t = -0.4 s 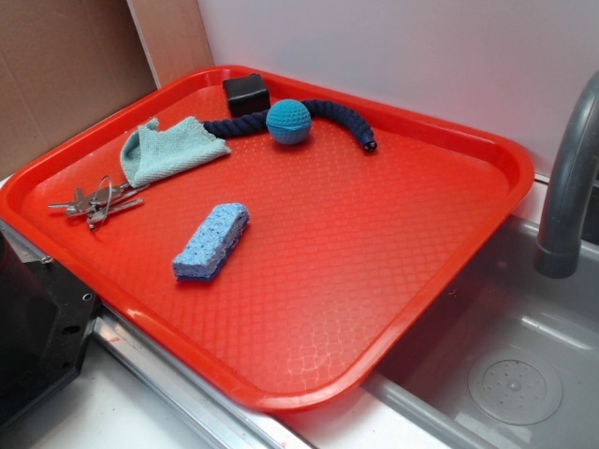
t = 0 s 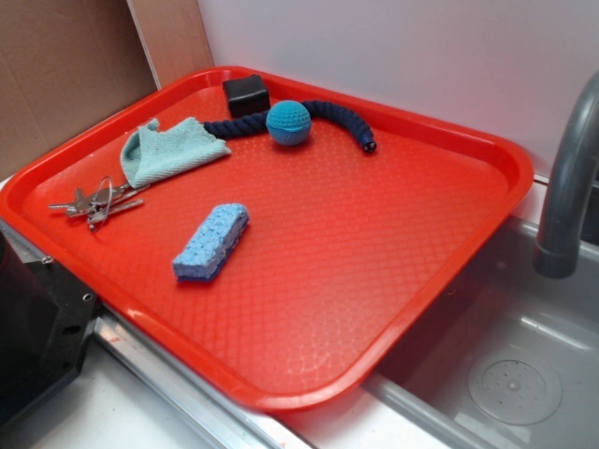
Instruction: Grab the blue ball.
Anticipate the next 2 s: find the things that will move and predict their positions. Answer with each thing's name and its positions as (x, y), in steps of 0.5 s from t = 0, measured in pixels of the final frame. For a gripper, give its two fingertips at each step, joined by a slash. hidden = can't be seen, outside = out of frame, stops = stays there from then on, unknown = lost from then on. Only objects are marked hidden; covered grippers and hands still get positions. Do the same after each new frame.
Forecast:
robot's right gripper: outside (143, 49)/(192, 74) (230, 69)/(261, 100) (277, 111)/(302, 147) (293, 117)/(316, 148)

